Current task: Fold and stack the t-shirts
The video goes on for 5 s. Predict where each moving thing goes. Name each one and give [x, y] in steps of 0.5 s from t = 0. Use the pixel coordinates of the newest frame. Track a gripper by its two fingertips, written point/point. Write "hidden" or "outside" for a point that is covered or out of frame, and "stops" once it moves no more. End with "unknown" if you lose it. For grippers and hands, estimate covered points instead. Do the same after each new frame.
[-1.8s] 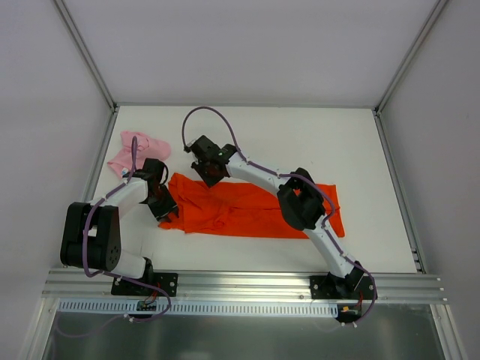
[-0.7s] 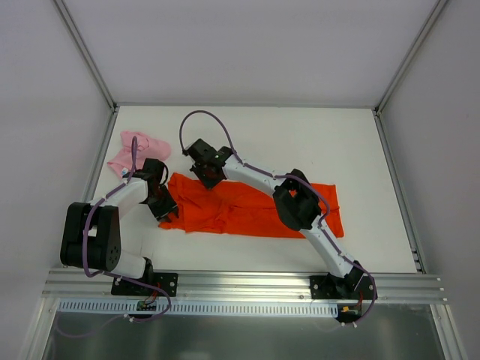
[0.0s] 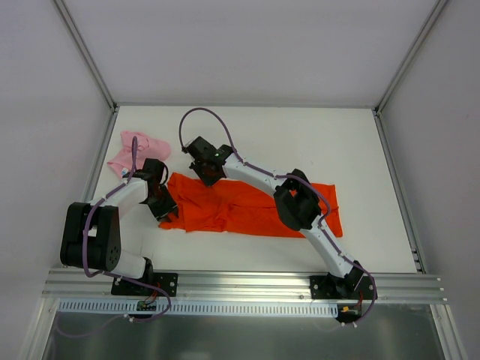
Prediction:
robot's left gripper: [170, 220]/[176, 216] [170, 220]/[176, 216] [167, 217]/[175, 212] [160, 194]/[173, 185] [192, 204]/[203, 199] [197, 212]/[206, 208] stops
robot's right gripper: [209, 183]/[210, 183] [209, 183]/[209, 183] [207, 184]/[214, 178] [233, 152]/[254, 140] [309, 185]/[309, 185] [324, 191]/[324, 191] [325, 194]/[330, 194] [331, 192]/[337, 193] [331, 194]/[335, 195] [333, 194]/[333, 194] [334, 185]/[336, 185]

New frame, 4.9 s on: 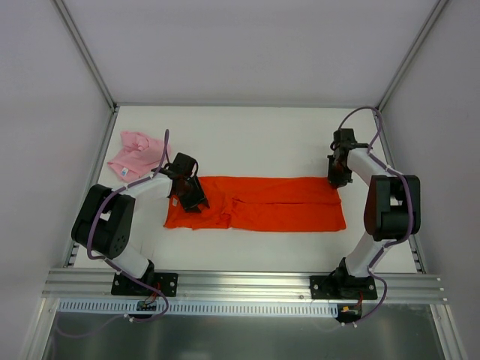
orange t-shirt: [254, 204] [254, 204] [253, 203] [254, 202] [255, 198] [253, 196] [250, 197] [244, 202] [238, 206] stops
robot's left gripper: [200, 211]/[208, 206] [200, 211]/[208, 206] [196, 210]/[205, 206] [197, 207]/[206, 202] [202, 196]/[210, 192] [203, 180]/[211, 176] [211, 165]/[219, 162] [224, 147]/[232, 144] [226, 139]/[235, 137] [204, 103]/[215, 101] [215, 177]/[226, 175]
robot's right gripper: [334, 187]/[335, 187] [335, 185]/[343, 185] [333, 174]/[346, 175] [316, 190]/[324, 192] [312, 194]/[320, 196] [301, 210]/[311, 213] [281, 227]/[292, 230] [258, 248]/[269, 250] [243, 249]/[255, 251] [243, 223]/[260, 224] [283, 213]/[299, 215]

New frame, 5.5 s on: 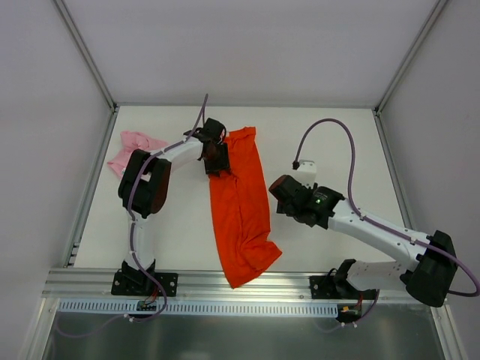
orange t-shirt: [241, 205] [244, 188] [245, 183] stops
robot's left gripper: [220, 175]/[230, 173] [232, 152]/[241, 151] [230, 150]/[240, 149] [213, 146]/[228, 143] [195, 224]/[210, 220] [196, 248]/[211, 243] [203, 250]/[219, 243] [212, 250]/[226, 242] [210, 252]/[222, 245] [211, 251]/[220, 245] [213, 249]/[218, 246]
robot's right gripper: [284, 203]/[300, 205] [281, 208]/[296, 208] [275, 208]/[289, 207] [275, 208]/[290, 208] [278, 228]/[290, 230] [278, 239]/[291, 242] [274, 240]/[285, 245] [273, 242]/[283, 247] [268, 247]/[278, 252] [260, 246]/[269, 251] [260, 246]/[268, 251]

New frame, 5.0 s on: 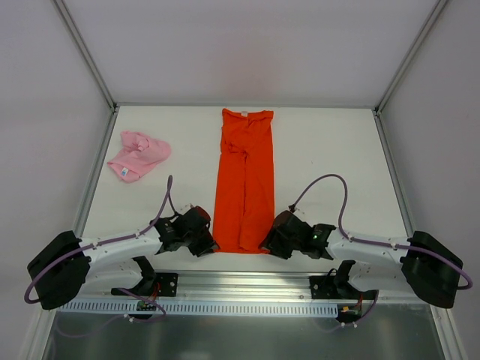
orange t-shirt: [245, 183] [245, 183] [245, 183] [244, 188] [244, 193] [245, 194] [244, 182] [244, 177] [245, 174] [245, 172] [245, 170]
robot's left gripper: [213, 250]/[218, 246] [215, 248]/[216, 247] [215, 248]/[215, 247] [212, 254]/[213, 253] [212, 267]/[213, 266] [213, 256]/[214, 255] [210, 228]/[211, 227] [211, 200]/[212, 199] [217, 182]/[218, 182] [215, 178]/[216, 177] [216, 170]/[217, 169]
robot's right gripper: [260, 246]/[268, 251] [261, 246]/[270, 251] [262, 248]/[265, 250] [267, 254]/[267, 254] [271, 265]/[271, 265] [275, 258]/[275, 258] [275, 235]/[275, 235] [271, 214]/[271, 214] [275, 194]/[275, 194] [271, 187]/[271, 187] [269, 179]/[269, 179]

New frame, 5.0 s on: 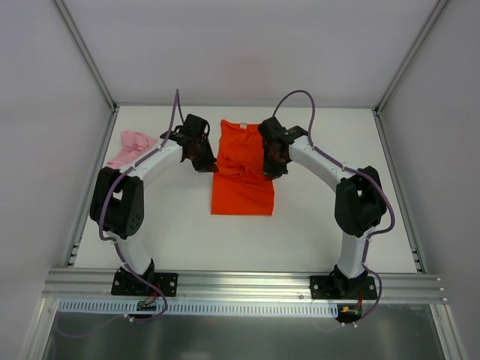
robot's left gripper: [216, 170]/[217, 169] [212, 170]/[221, 166] [210, 173]/[219, 169] [213, 170]/[221, 168] [216, 172]/[224, 170] [217, 175]/[225, 173] [219, 178]/[224, 176] [223, 173]/[224, 173] [223, 173]/[224, 173] [220, 176]/[221, 176] [218, 175]/[218, 175]
robot's right gripper: [270, 179]/[270, 179] [267, 172]/[274, 172] [264, 168]/[276, 168] [270, 177]/[280, 176] [269, 172]/[279, 171] [272, 173]/[283, 172] [271, 173]/[281, 172] [275, 176]/[277, 176] [274, 174]/[274, 174] [270, 172]/[270, 172] [268, 169]/[268, 169]

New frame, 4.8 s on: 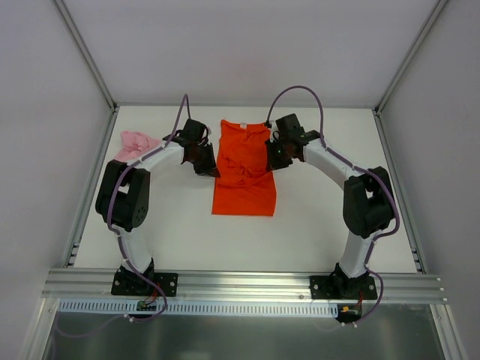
robot's left gripper: [218, 175]/[219, 175] [216, 174]/[217, 173] [216, 174]/[216, 174] [215, 170]/[219, 169] [209, 170]/[219, 167] [211, 197]/[218, 194] [219, 204]/[224, 201] [222, 204]/[226, 200] [222, 204]/[226, 201] [220, 207]/[224, 204] [217, 209]/[222, 205]
robot's right gripper: [268, 170]/[268, 170] [267, 167]/[267, 167] [265, 167]/[265, 167] [263, 171]/[268, 170] [259, 150]/[269, 147] [259, 171]/[259, 171] [242, 184]/[242, 184] [238, 188]/[238, 188] [238, 174]/[238, 174] [241, 152]/[241, 152] [256, 159]/[256, 159]

